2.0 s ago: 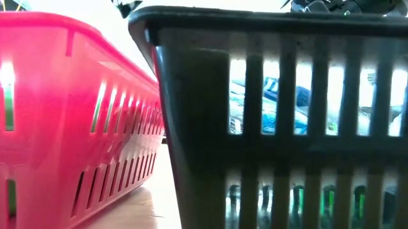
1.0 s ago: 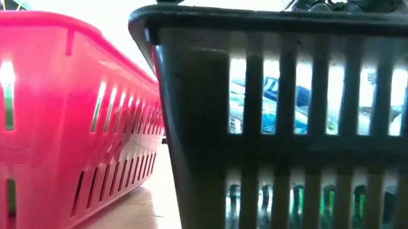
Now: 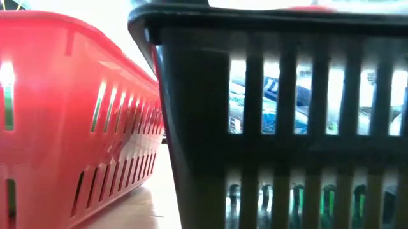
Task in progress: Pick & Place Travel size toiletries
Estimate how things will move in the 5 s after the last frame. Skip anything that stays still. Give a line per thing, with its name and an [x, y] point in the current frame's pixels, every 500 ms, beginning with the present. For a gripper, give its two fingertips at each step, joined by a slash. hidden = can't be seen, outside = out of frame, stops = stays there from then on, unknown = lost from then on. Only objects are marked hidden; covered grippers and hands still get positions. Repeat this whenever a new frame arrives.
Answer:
black slotted basket: [282, 116] [282, 116] [280, 121] [279, 127] stops
red and white toiletry pack: [322, 14] [323, 40] [310, 79] [302, 87] stops
left gripper: [185, 29]/[207, 25] [191, 48]/[217, 45] [198, 59]/[222, 55] [207, 48]/[229, 41] outside outside outside outside outside [96, 29]/[115, 25] [67, 41]/[89, 38]
right gripper: outside outside [314, 56]/[346, 56] [306, 45]/[338, 45] outside outside outside outside outside outside outside

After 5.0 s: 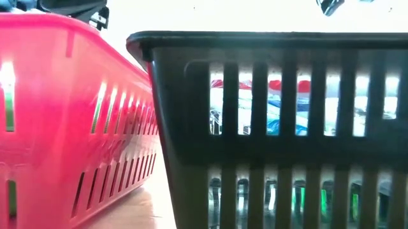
right gripper: outside outside [351, 54]/[376, 54] [351, 73]/[382, 73] [370, 76]/[398, 76] [378, 71]/[404, 71] outside outside outside [254, 20]/[267, 28] [252, 40]/[267, 44]

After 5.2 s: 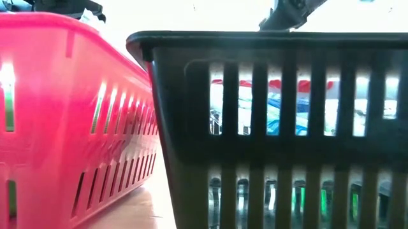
left gripper: [64, 45]/[86, 41] [54, 48]/[76, 45] [54, 48]/[76, 45] [61, 45]/[83, 41] [85, 41]/[122, 27] [102, 49]/[130, 38] [104, 64]/[131, 54] [102, 80]/[131, 70] [99, 92]/[124, 86] [97, 94]/[120, 88] [96, 95]/[118, 90]
right gripper: [252, 48]/[268, 51] [274, 54]/[293, 57] [287, 51]/[306, 57] [300, 54]/[319, 60] [309, 57]/[328, 63] [309, 57]/[328, 64] stops

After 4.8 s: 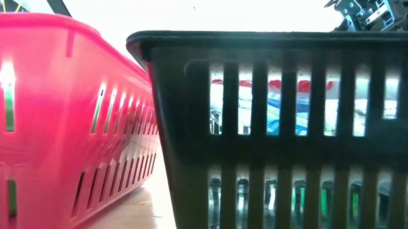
left gripper: [96, 95]/[118, 89] [97, 95]/[118, 91] [99, 95]/[118, 92] [99, 94]/[118, 90] [99, 85]/[118, 82] [100, 83]/[119, 80] [103, 85]/[122, 81] [105, 86]/[124, 83] [106, 85]/[125, 82] [108, 83]/[127, 80] [105, 85]/[122, 82]

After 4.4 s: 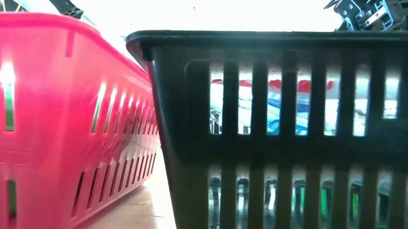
left gripper: [108, 83]/[127, 80] [105, 85]/[123, 82] [102, 87]/[119, 84] [99, 89]/[115, 86] [99, 89]/[115, 86] [99, 89]/[115, 86] [99, 89]/[115, 86] [99, 89]/[115, 86] [100, 88]/[116, 85] [105, 79]/[122, 76] [105, 59]/[124, 56]

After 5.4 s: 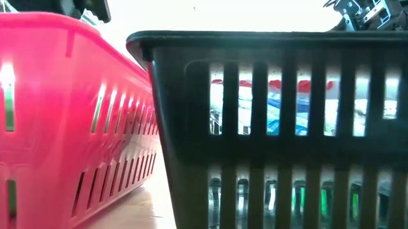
green toiletry box: hidden [73, 4] [40, 11] [45, 57] [51, 103] stops
left gripper: [83, 38]/[105, 32] [64, 13]/[86, 3] [29, 6]/[54, 3] [24, 35]/[54, 33] [19, 64]/[54, 64] outside outside outside [163, 41]/[188, 38] [131, 41]/[159, 35] [96, 38]/[131, 25]

